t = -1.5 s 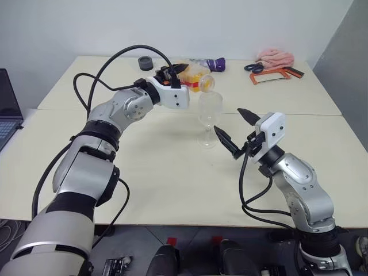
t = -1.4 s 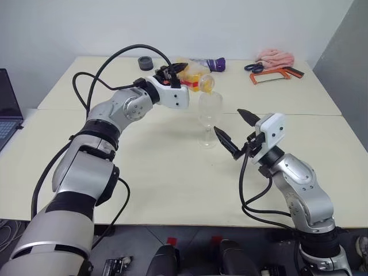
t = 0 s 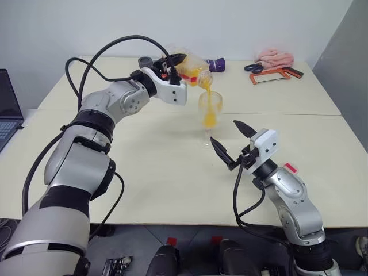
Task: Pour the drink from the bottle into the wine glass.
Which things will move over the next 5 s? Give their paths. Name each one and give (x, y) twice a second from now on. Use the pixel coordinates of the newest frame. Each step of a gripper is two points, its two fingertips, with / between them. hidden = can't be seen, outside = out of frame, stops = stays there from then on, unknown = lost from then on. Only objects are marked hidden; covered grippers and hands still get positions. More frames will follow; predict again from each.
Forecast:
clear plastic juice bottle: (186, 66) (187, 64) (187, 63) (187, 63) (187, 63) (187, 62) (187, 63) (190, 69) (154, 82) (124, 112) (123, 115)
left gripper: (187, 55)/(181, 75) (189, 52)/(181, 72) (189, 52)/(181, 72) (187, 52)/(180, 72) (188, 52)/(180, 72) (188, 51)/(180, 71) (188, 52)/(181, 72) (188, 57)/(186, 77) (143, 81)/(162, 87) (112, 115)/(133, 114) (108, 120)/(138, 122)
right gripper: (210, 137)/(233, 120) (209, 137)/(232, 121) (209, 136)/(232, 120) (208, 135)/(232, 120) (206, 137)/(230, 120) (206, 137)/(229, 120) (206, 137)/(229, 120) (205, 135)/(229, 119) (198, 143)/(216, 121) (182, 156)/(195, 131) (178, 153)/(193, 130)

